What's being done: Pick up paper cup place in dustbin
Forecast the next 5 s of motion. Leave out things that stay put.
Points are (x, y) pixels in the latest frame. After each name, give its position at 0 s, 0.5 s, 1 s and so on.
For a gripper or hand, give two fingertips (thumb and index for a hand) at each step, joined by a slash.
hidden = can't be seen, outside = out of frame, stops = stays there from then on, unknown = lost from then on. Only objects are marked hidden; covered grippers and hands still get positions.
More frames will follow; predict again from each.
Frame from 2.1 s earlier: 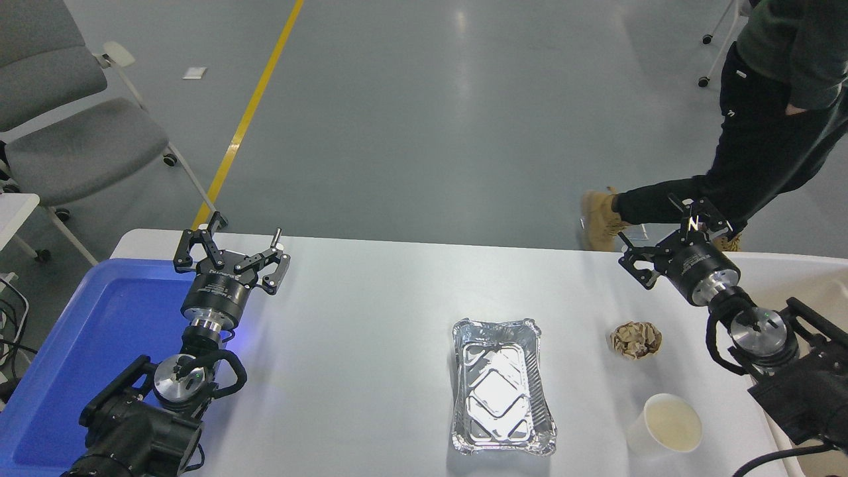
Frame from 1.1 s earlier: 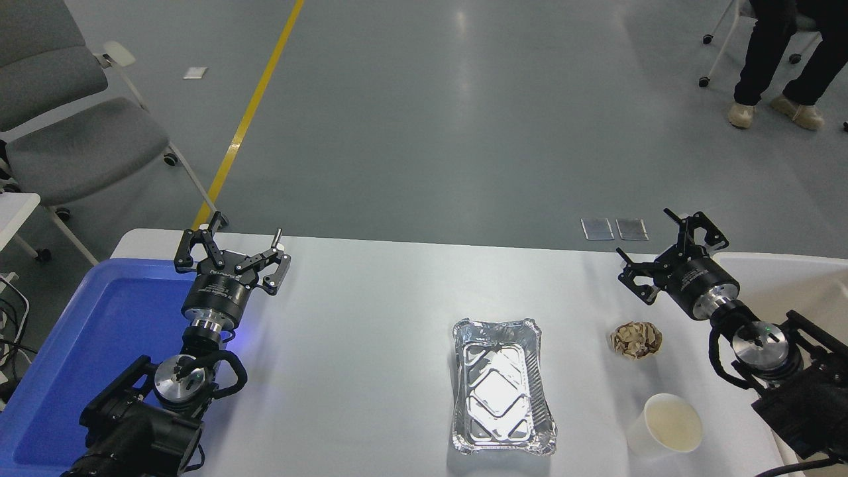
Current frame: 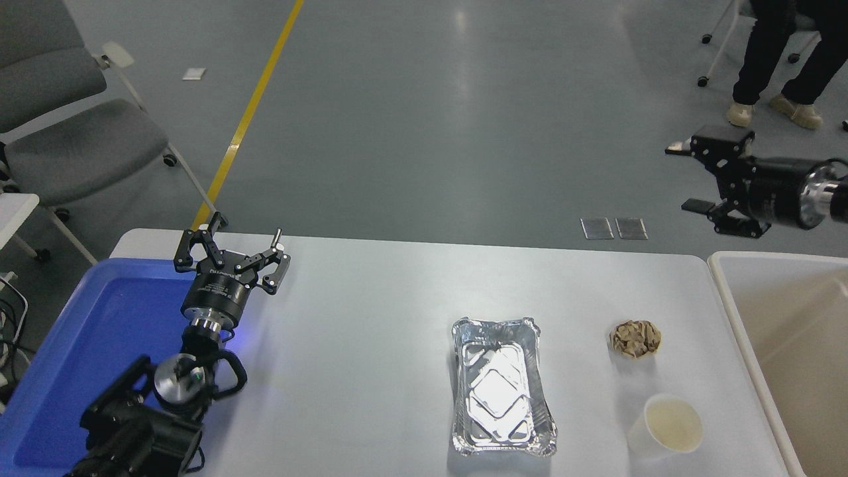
white paper cup: (665, 425) (665, 425) (665, 425) (665, 425) (665, 425) (665, 425) (665, 426) (664, 427) (668, 425) (698, 397) (757, 337)
robot's right gripper: (673, 151)/(688, 203) (649, 150)/(690, 190) (579, 209)/(645, 214) (638, 288)/(710, 282) (694, 359)/(768, 362) (680, 409)/(747, 415) (677, 428)/(740, 432) (684, 437)/(714, 438) (692, 431)/(692, 431) (710, 417)/(710, 417) (778, 344)/(778, 344)

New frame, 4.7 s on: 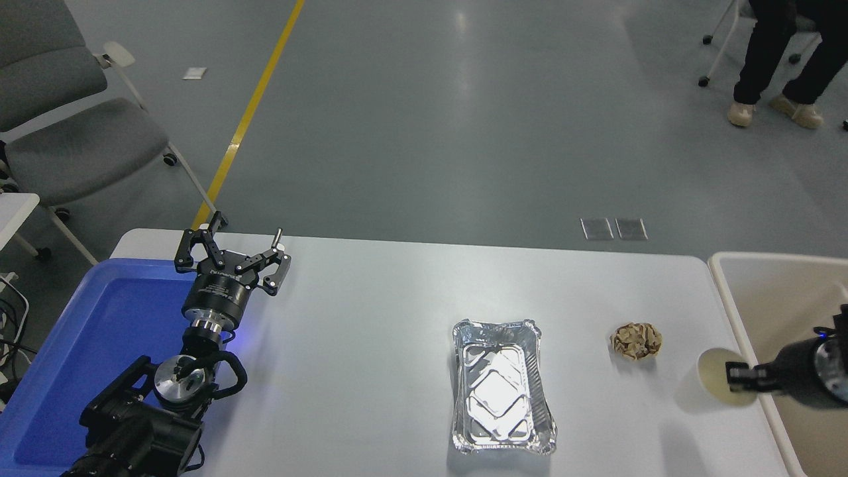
white paper cup: (716, 380) (785, 307) (822, 203) (844, 142) hidden hidden (836, 370) hidden hidden hidden hidden
person's hand: outside outside outside outside (806, 129)/(796, 125) (757, 48)/(747, 45) outside outside outside outside outside
robot's right gripper: (728, 396)/(728, 396) (804, 316)/(804, 316) outside outside outside outside outside/(840, 421) (839, 329)/(825, 380) (783, 191)/(774, 244) (710, 123)/(738, 169) (635, 158)/(687, 182)

